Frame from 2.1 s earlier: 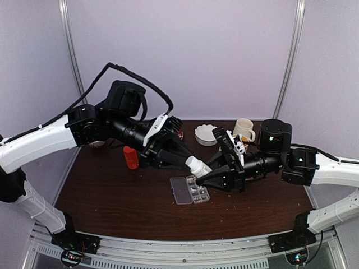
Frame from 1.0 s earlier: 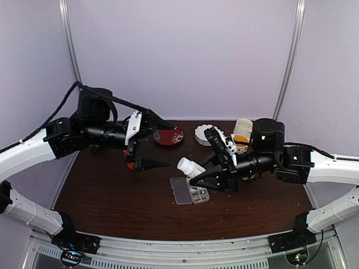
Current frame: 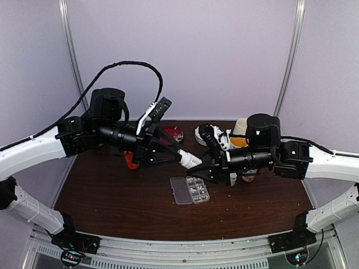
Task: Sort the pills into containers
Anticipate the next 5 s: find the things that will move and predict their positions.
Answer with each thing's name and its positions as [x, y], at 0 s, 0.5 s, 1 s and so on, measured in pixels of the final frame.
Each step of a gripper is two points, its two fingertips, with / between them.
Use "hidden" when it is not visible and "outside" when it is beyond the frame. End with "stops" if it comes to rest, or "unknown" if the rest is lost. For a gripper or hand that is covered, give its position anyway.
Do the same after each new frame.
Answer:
white pill bottle with printed label: [190, 160] [190, 160] [190, 161] [190, 162] [190, 160] [191, 157] [192, 159] [192, 171] [190, 177] [191, 173] [194, 166]
robot's left gripper: [181, 149]/[181, 158] [182, 154]/[182, 164] [182, 155]/[182, 163] [181, 158]/[181, 162] [181, 157]/[181, 161] [181, 154]/[184, 154] [185, 157]/[188, 157] [189, 167]/[186, 176] [186, 170]/[181, 177] [184, 169]/[175, 175] [168, 155]/[162, 186]
robot's right gripper: [187, 172]/[188, 163] [187, 172]/[188, 164] [187, 173]/[187, 165] [187, 174]/[188, 165] [187, 173]/[188, 165] [187, 165]/[190, 156] [190, 169]/[193, 160] [193, 186]/[192, 179] [191, 187]/[190, 182] [189, 185]/[187, 182] [195, 176]/[194, 171]

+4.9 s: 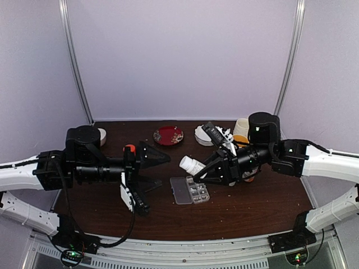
white pill bottle with printed label: [193, 167] [198, 163] [200, 160] [199, 158] [196, 161] [194, 162] [192, 166] [191, 172] [191, 176] [194, 174] [196, 169]
robot's left gripper: [170, 159]/[161, 184] [157, 120]/[165, 153] [185, 148]/[190, 159] [182, 150]/[189, 159] [183, 153]/[189, 160] [186, 156]/[189, 161] [187, 159]/[188, 162] [186, 164]/[184, 174] [186, 174]/[182, 181] [181, 164]/[170, 193] [175, 128]/[180, 152]
robot's right gripper: [194, 178]/[193, 174] [200, 175]/[200, 167] [200, 170]/[200, 161] [198, 169]/[198, 161] [194, 171]/[194, 163] [193, 172]/[193, 164] [192, 173]/[192, 166] [191, 180]/[189, 174] [192, 187]/[190, 182] [195, 185]/[194, 180] [200, 179]/[199, 171]

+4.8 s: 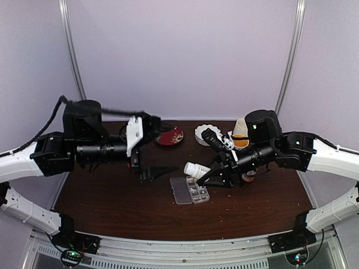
white pill bottle with printed label: [197, 171] [195, 165] [193, 164] [193, 168] [192, 167] [191, 167] [191, 165] [191, 164] [191, 165] stops
robot's left gripper: [172, 128]/[179, 167] [184, 159]/[186, 173] [185, 162]/[186, 175] [185, 159]/[186, 169] [185, 159]/[186, 167] [184, 162]/[185, 166] [182, 166]/[183, 174] [183, 161]/[184, 172] [183, 161]/[184, 167] stops
robot's right gripper: [198, 182]/[198, 175] [196, 173]/[196, 165] [194, 175]/[193, 166] [193, 178]/[193, 170] [192, 176]/[192, 168] [192, 177]/[192, 169] [191, 175]/[191, 168] [191, 175]/[191, 167] [190, 176]/[190, 168] [190, 179]/[190, 166] [199, 189]/[198, 166]

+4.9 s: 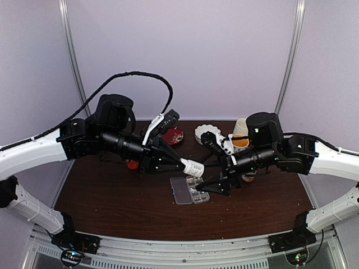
white pill bottle with printed label: [192, 168] [193, 165] [194, 163] [194, 163] [194, 163] [194, 167] [192, 176] [193, 176] [194, 175] [195, 173] [196, 170]
robot's left gripper: [183, 162]/[184, 167] [186, 158]/[188, 160] [185, 160]/[189, 160] [185, 161]/[189, 160] [186, 160]/[189, 159] [187, 164]/[189, 166] [184, 173]/[182, 182] [186, 172]/[185, 181] [187, 170]/[186, 179] [189, 167]/[187, 177] [191, 164]/[190, 174]
robot's right gripper: [197, 188]/[196, 165] [208, 186]/[213, 159] [200, 180]/[207, 158] [198, 174]/[203, 159] [198, 172]/[202, 160] [199, 176]/[202, 163] [199, 184]/[199, 172] [200, 185]/[201, 173] [200, 184]/[201, 173] [199, 184]/[200, 174] [203, 193]/[209, 167]

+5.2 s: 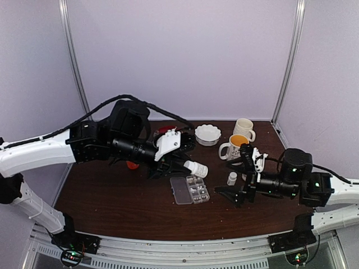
white pill bottle with printed label: [196, 169] [201, 162] [199, 162] [194, 164] hidden [200, 170] stops
robot's left gripper: [189, 161]/[190, 170] [201, 152]/[205, 158] [195, 157]/[199, 161] [190, 160]/[194, 164] [183, 155]/[198, 168] [174, 136]/[193, 148] [153, 141]/[171, 148] [152, 178]/[159, 180] [157, 189]/[161, 190] [156, 194]/[159, 194] [158, 195]/[158, 195]
robot's right gripper: [215, 188]/[225, 164] [237, 173]/[255, 162] [249, 169]/[267, 160] [247, 172]/[265, 164] [242, 175]/[261, 166] [234, 178]/[253, 170] [221, 180]/[239, 175] [198, 184]/[217, 181] [205, 182]/[208, 181] [213, 183]/[213, 183] [215, 184]/[215, 184]

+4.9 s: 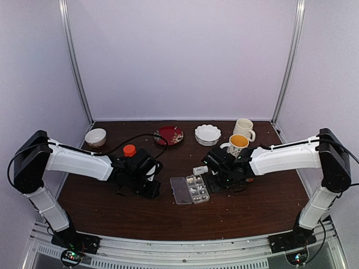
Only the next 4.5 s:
robot's left gripper: [158, 194]/[158, 194] [160, 197]/[160, 197] [170, 197]/[170, 197] [182, 191]/[186, 192] [182, 189]/[192, 192] [181, 187]/[192, 191] [183, 188]/[191, 190] stops
robot's right gripper: [215, 183]/[215, 183] [214, 189]/[214, 189] [206, 193]/[206, 193] [203, 194]/[203, 194] [201, 195]/[201, 195] [207, 191]/[208, 191] [201, 186]/[207, 185] [196, 185]/[205, 184] [204, 184]/[205, 184] [209, 188]/[216, 187]

